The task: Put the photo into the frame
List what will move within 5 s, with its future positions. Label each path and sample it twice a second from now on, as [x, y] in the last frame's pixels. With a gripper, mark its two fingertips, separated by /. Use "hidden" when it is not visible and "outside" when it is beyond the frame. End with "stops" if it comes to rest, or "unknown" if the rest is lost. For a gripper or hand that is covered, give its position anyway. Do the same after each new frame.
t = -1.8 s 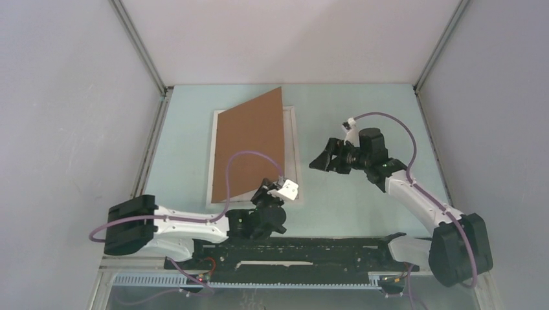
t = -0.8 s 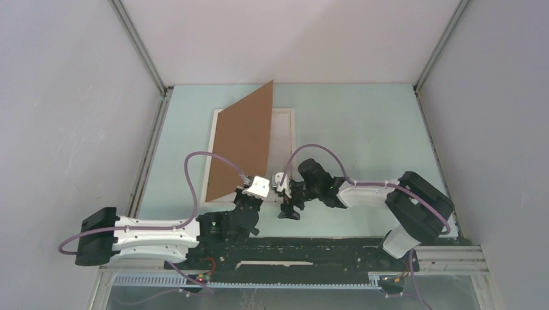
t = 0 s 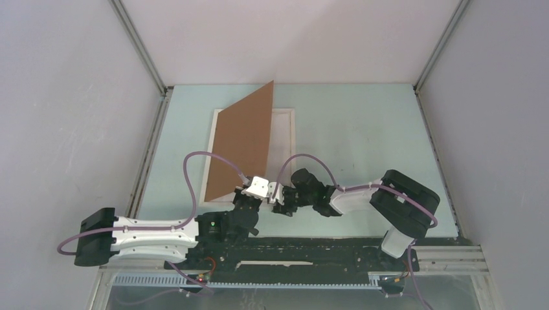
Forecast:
brown backing board: [241, 143] [241, 143] [241, 144] [241, 144] [243, 145] [247, 149] [249, 152] stops
robot's left gripper: [252, 179]/[252, 179] [252, 179]/[252, 179] [252, 180]/[252, 180] [252, 180]/[252, 180] [253, 181]/[253, 181] [266, 189]/[266, 189] [274, 188]/[295, 203] [208, 164]/[227, 154] [197, 189]/[212, 173] stops
robot's right gripper: [272, 210]/[272, 198] [272, 206]/[272, 202] [271, 207]/[271, 203] [273, 208]/[272, 204] [285, 214]/[290, 190] [324, 169]/[342, 166] [318, 180]/[333, 181] [292, 177]/[301, 179] [289, 187]/[299, 189] [287, 189]/[295, 191] [284, 190]/[290, 192]

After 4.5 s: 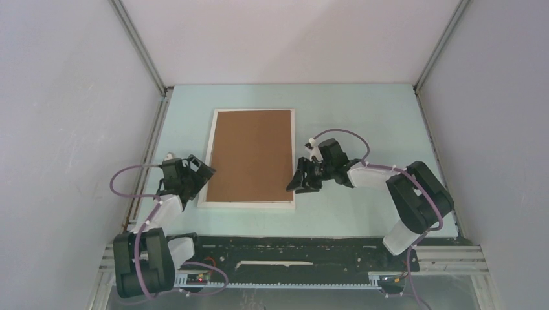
robot's right gripper: [287, 189]/[295, 191] [284, 190]/[290, 192] [281, 190]/[289, 193] [284, 189]/[298, 187] [284, 192]/[296, 192] [289, 185]/[299, 187] [285, 185]/[292, 186] [282, 184]/[287, 187] [276, 181]/[281, 184] [281, 177]/[286, 180] [281, 183]/[287, 184]

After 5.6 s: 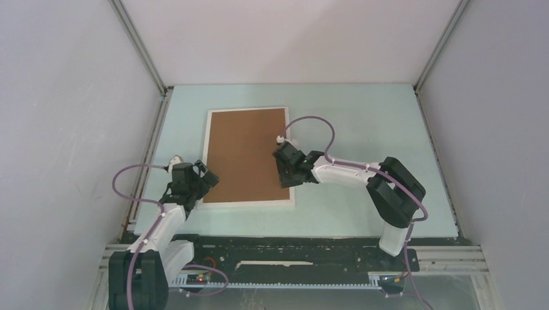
brown backing board: [248, 155] [252, 153] [253, 152] [258, 153] [270, 153] [271, 152] [271, 152] [271, 152] [268, 151] [267, 148] [276, 153]
white picture frame: [248, 156] [252, 154] [253, 153] [258, 154] [270, 154] [271, 154] [271, 154] [271, 154] [268, 152] [267, 149] [276, 154]
robot's left gripper: [201, 192]/[217, 177] [208, 192]/[223, 177] [210, 192]/[225, 177] [216, 195]/[230, 181] [244, 213]/[262, 204] [209, 118]/[228, 108] [217, 99]/[234, 91] [227, 118]/[242, 108] [243, 156]/[257, 144] [216, 141]/[233, 129] [189, 123]/[206, 111]
robot's right gripper: [282, 185]/[288, 184] [279, 187]/[293, 182] [285, 182]/[297, 180] [292, 166]/[308, 166] [314, 151]/[328, 158] [315, 172]/[333, 178] [308, 186]/[324, 197] [304, 179]/[317, 191] [309, 153]/[322, 165] [317, 144]/[332, 154] [307, 157]/[323, 165]

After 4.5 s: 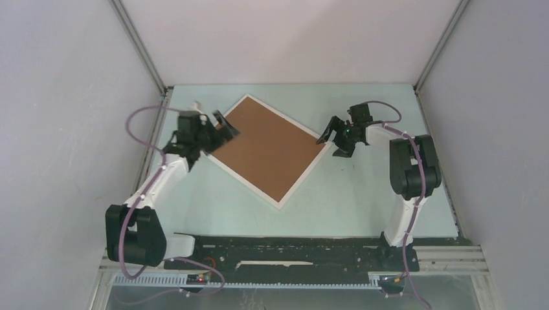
brown backing board: [267, 148] [276, 153] [284, 157] [297, 163] [309, 169] [309, 169] [311, 169] [315, 170] [317, 170] [316, 173] [309, 175]
white picture frame: [267, 149] [276, 154] [284, 158] [297, 164] [309, 170] [309, 170] [311, 170] [315, 170] [317, 171] [316, 174] [309, 176]
robot's left gripper: [221, 144]/[238, 132] [188, 123]/[204, 110] [211, 142]/[225, 129] [247, 182]/[262, 171] [244, 170]/[258, 161] [250, 179]/[266, 171] [256, 176]/[271, 167] [262, 181]/[278, 173] [264, 183]/[281, 175] [267, 182]/[284, 174] [259, 157]/[274, 148]
robot's right gripper: [318, 143]/[333, 154] [306, 156]/[323, 164] [311, 155]/[327, 164] [345, 147]/[363, 156] [347, 147]/[365, 156] [346, 146]/[363, 155] [347, 145]/[364, 154] [350, 143]/[367, 152] [350, 143]/[367, 151] [348, 143]/[365, 152] [340, 145]/[358, 154]

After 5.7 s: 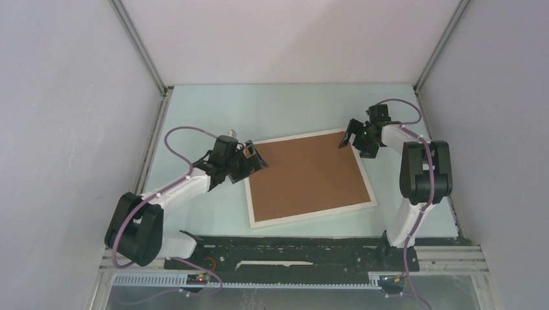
brown backing board: [307, 176] [311, 173] [318, 168] [323, 161] [329, 162] [329, 162] [329, 162] [331, 162] [337, 157] [341, 153] [344, 150]
white picture frame: [307, 176] [312, 175] [320, 173] [322, 171] [328, 171] stops
robot's left gripper: [249, 175]/[267, 165] [252, 176]/[269, 167] [265, 165]/[276, 154] [271, 148]/[276, 138] [277, 154]/[282, 145] [278, 155]/[282, 146] [278, 156]/[283, 146] [274, 162]/[281, 151] [242, 180]/[255, 165] [271, 191]/[284, 181] [279, 198]/[289, 191]
robot's right gripper: [340, 148]/[358, 156] [341, 147]/[358, 155] [349, 144]/[368, 151] [352, 140]/[371, 148] [322, 143]/[344, 141] [296, 214]/[303, 188] [288, 203]/[292, 184] [291, 190]/[291, 190] [303, 181]/[303, 181] [312, 171]/[312, 171] [317, 169]/[317, 169]

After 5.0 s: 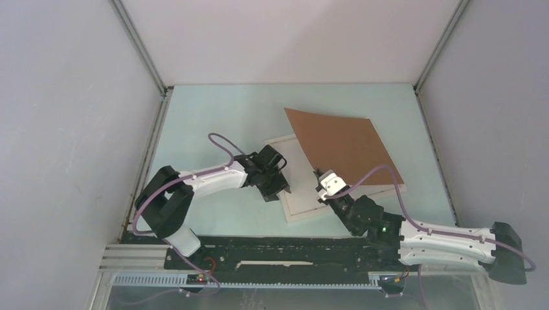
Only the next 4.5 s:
brown backing board: [344, 150] [346, 151] [351, 152] [352, 152] stops
robot's left gripper: [279, 198]/[289, 191] [280, 195]/[287, 190] [279, 194]/[285, 190] [279, 193]/[285, 190] [271, 196]/[290, 188] [278, 195]/[285, 192] [282, 192]/[283, 191] [267, 189]/[288, 180] [262, 173]/[279, 166] [261, 166]/[273, 162]

